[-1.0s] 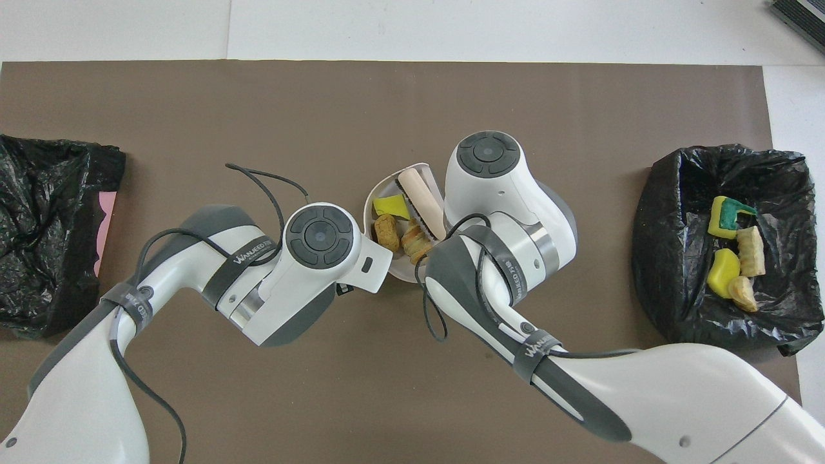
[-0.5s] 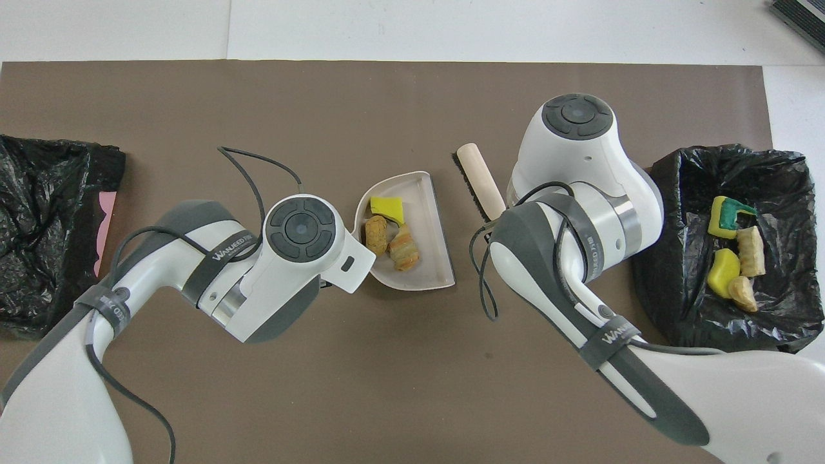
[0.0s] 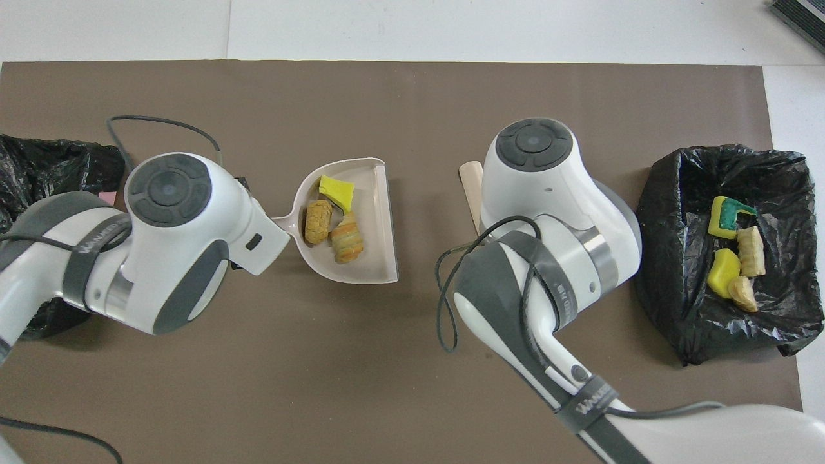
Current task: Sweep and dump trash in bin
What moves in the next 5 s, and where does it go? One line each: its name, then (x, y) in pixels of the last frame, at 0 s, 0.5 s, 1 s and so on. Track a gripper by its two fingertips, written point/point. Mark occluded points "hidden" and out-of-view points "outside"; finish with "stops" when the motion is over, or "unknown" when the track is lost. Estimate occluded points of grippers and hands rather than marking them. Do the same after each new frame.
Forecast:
beige dustpan: (334, 223) (237, 220) (69, 224) (26, 228) hidden hidden hidden (3, 245) (15, 219) (155, 173) (251, 162)
beige hand brush: (487, 237) hidden (385, 354) (372, 365) (366, 370) stops
yellow sponge piece: (336, 192) (253, 182) (93, 186) hidden hidden (1, 256) (3, 265) hidden (3, 278) hidden hidden
brown bread piece: (317, 222) (224, 217) (63, 222) hidden hidden hidden hidden hidden hidden hidden hidden
striped croissant piece: (346, 238) (255, 236) (99, 240) hidden hidden hidden hidden hidden hidden hidden hidden
robot's left gripper: (245, 235)/(243, 217) (109, 229)/(109, 210) outside outside outside outside outside outside outside (130, 233)/(114, 222) (272, 229)/(255, 223)
robot's right gripper: (508, 278)/(494, 282) (441, 351)/(426, 353) (397, 391)/(383, 391) (380, 401)/(360, 402) (392, 381)/(340, 380) (442, 309)/(386, 318) (510, 258)/(453, 272) (601, 228)/(539, 235) (687, 206)/(621, 212) (769, 206)/(699, 207) (794, 204)/(722, 203)

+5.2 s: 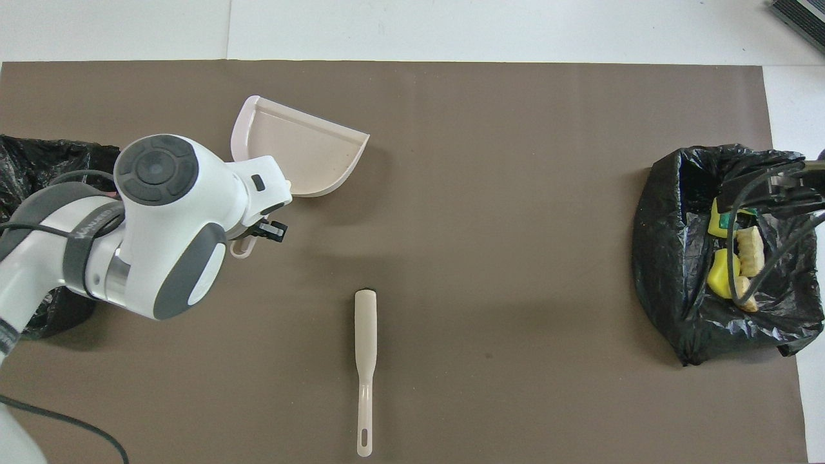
beige dustpan: (290, 159) (362, 159) (371, 161) stops
robot's left gripper: (306, 226)/(289, 222) (362, 223)/(345, 222) (374, 218)/(358, 218) (374, 219)/(356, 219) (381, 214)/(337, 215) (320, 205)/(264, 201) (176, 224)/(105, 214) (66, 237)/outside (60, 231)/outside stops

